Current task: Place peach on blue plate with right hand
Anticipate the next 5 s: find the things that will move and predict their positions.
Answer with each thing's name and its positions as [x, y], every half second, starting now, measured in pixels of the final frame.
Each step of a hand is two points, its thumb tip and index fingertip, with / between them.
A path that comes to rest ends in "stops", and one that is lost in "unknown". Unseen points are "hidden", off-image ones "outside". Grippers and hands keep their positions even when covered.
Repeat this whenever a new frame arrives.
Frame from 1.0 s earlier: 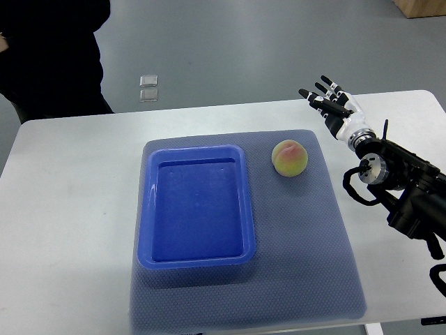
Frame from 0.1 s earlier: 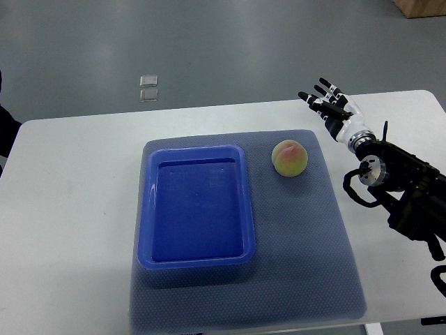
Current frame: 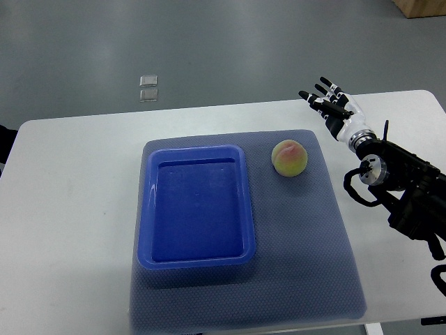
yellow-pink peach: [289, 158] [289, 158] [289, 158] [289, 158] [289, 158] [289, 158] [289, 158] [288, 159] [269, 147] [234, 137] [215, 157]
black and white robot hand: [300, 93]/[322, 79] [302, 91]/[324, 77] [303, 90]/[324, 74] [274, 110]/[282, 72] [277, 154]/[245, 121] [287, 173]/[246, 147] [296, 171]/[257, 147] [300, 171]/[266, 150] [282, 159]/[250, 138] [248, 149]/[214, 128] [230, 168]/[195, 148]

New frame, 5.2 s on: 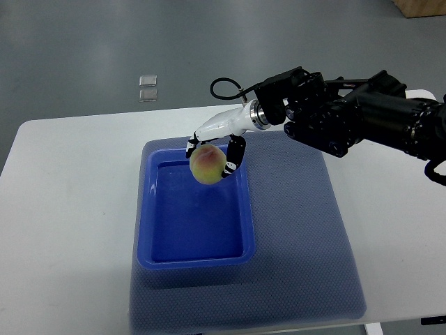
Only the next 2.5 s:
yellow-pink peach: [208, 164] [207, 173] [206, 182] stops
black and white robot hand: [224, 175]/[187, 156] [215, 173]/[173, 148] [206, 170]/[159, 141] [230, 143]/[206, 117] [266, 108]/[271, 87] [288, 86]/[312, 69]

